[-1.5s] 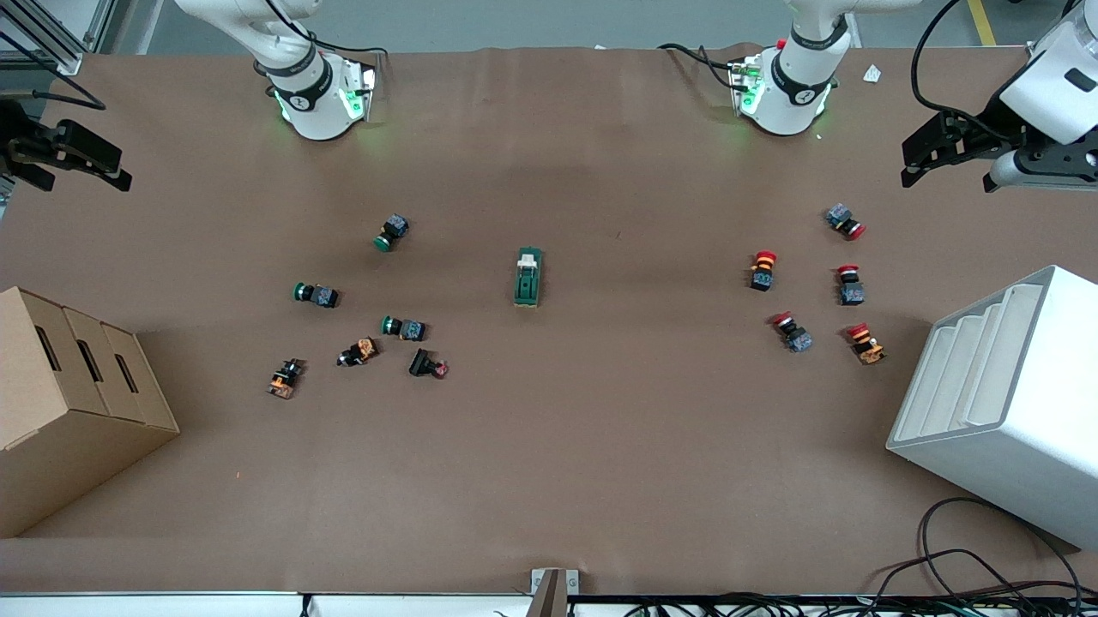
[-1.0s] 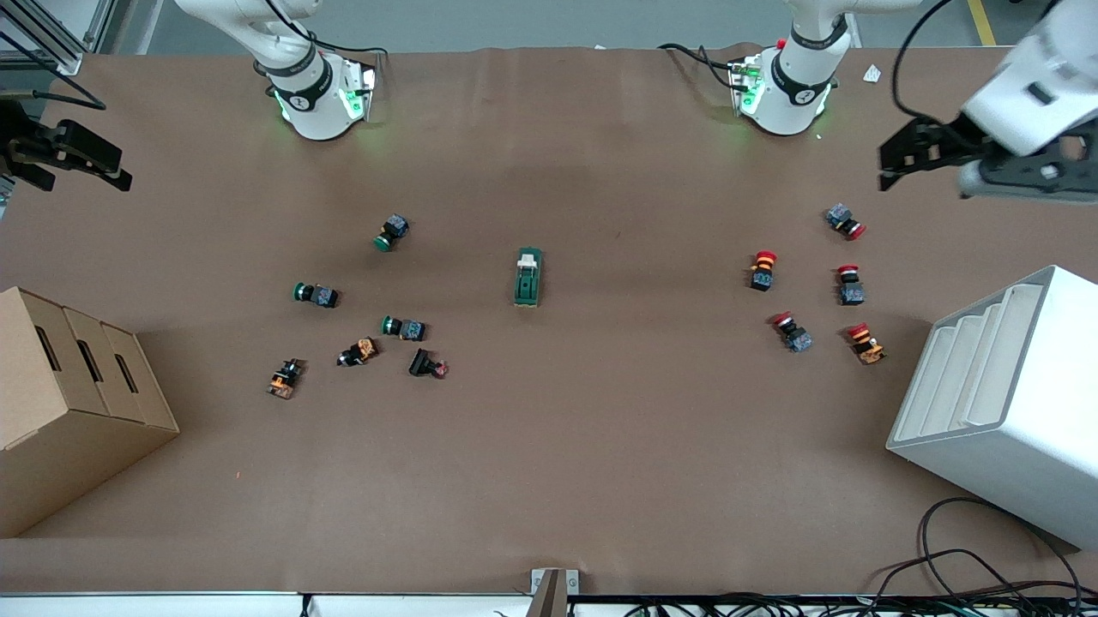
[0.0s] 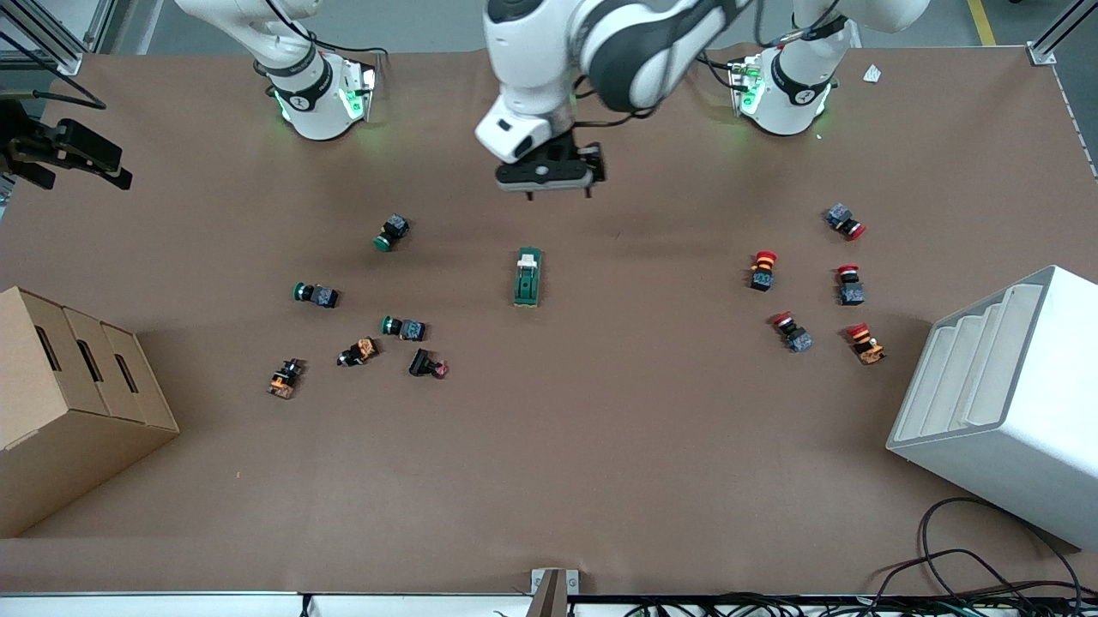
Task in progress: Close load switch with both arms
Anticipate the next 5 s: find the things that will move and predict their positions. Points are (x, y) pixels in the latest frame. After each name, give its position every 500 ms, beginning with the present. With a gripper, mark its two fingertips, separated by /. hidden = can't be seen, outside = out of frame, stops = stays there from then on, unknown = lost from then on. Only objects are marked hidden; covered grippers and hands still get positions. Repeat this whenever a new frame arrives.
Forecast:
robot's left gripper: (532, 197)/(585, 194) (499, 220)/(544, 210) (498, 242)/(540, 232) (512, 247)/(553, 243) (508, 254)/(549, 254) stops
robot's right gripper: (56, 183)/(127, 183) (53, 182)/(125, 182) (27, 184)/(99, 188) (124, 226)/(186, 237) (272, 223)/(319, 247) (410, 239)/(448, 260) (471, 254)/(506, 272) (501, 257)/(537, 271) (520, 251)/(554, 265) stops

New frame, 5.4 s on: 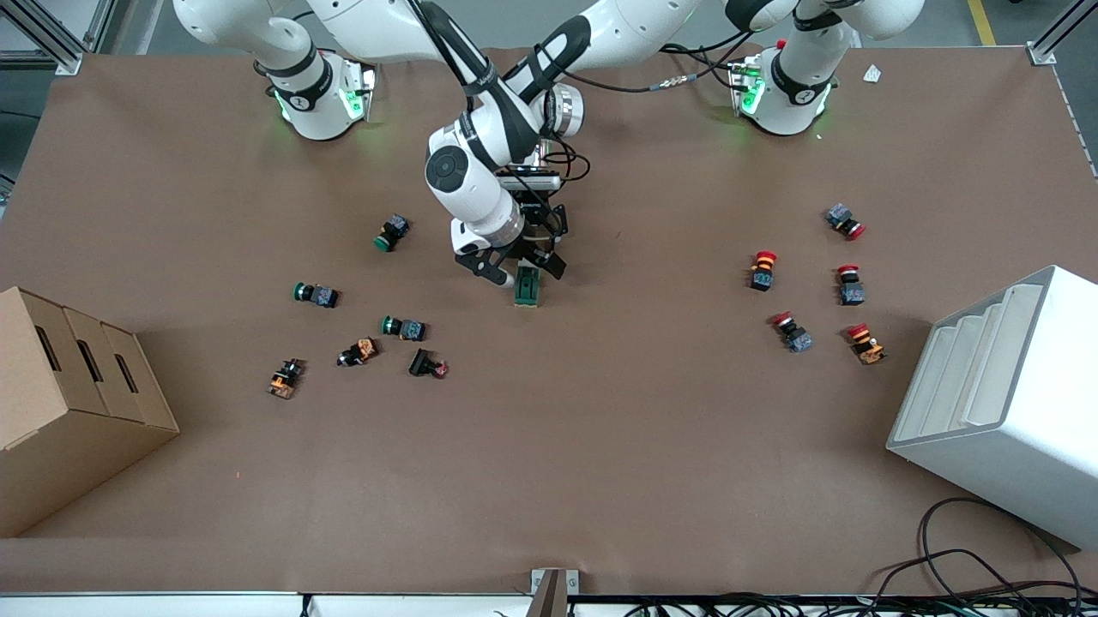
robot's left gripper: (510, 255)/(551, 255) (510, 255)/(551, 255) (510, 255)/(551, 255) (510, 256)/(551, 256) (510, 256)/(551, 256) (510, 256)/(551, 256) (510, 256)/(551, 256) (506, 260)/(548, 260) (485, 267)/(530, 261) (495, 266)/(545, 258) (539, 265)/(598, 256)
robot's right gripper: (525, 259)/(558, 275) (526, 262)/(559, 281) (526, 286)/(558, 305) (529, 298)/(560, 318) (525, 305)/(556, 325) (518, 310)/(550, 329) (484, 330)/(518, 347) (351, 341)/(396, 350) (194, 318)/(249, 324) (119, 298)/(182, 300) (113, 269)/(177, 271)

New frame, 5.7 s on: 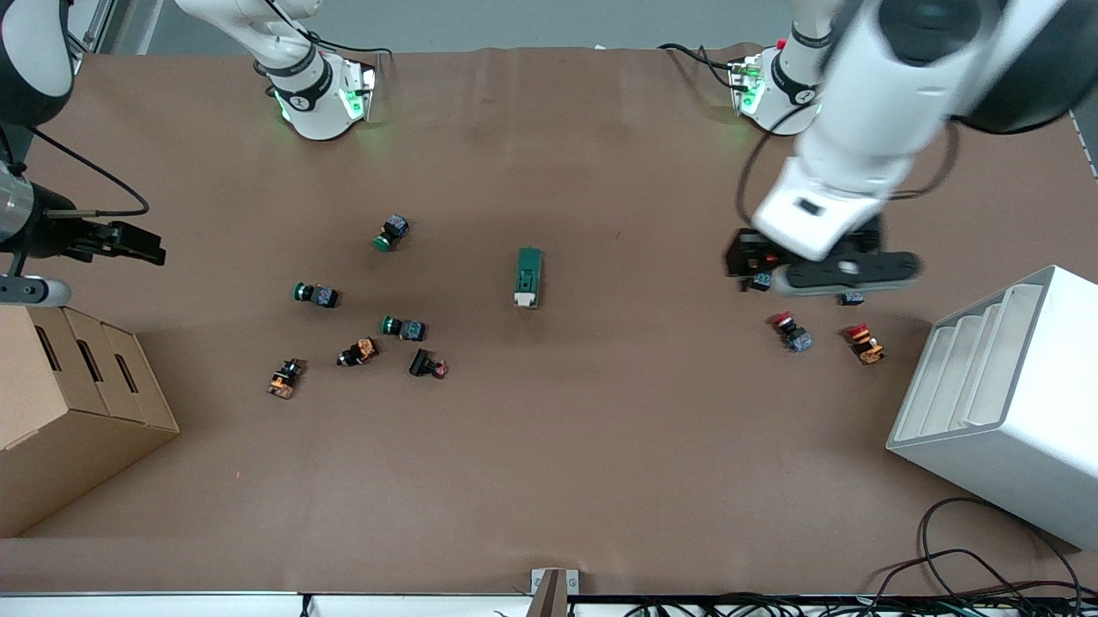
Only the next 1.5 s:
robot's left gripper: (745, 286)/(816, 280) (873, 230)/(951, 235) (913, 169)/(989, 174) (914, 158)/(990, 164)
robot's right gripper: (93, 255)/(160, 258) (68, 239)/(139, 241) (72, 226)/(143, 228) (75, 218)/(144, 220)

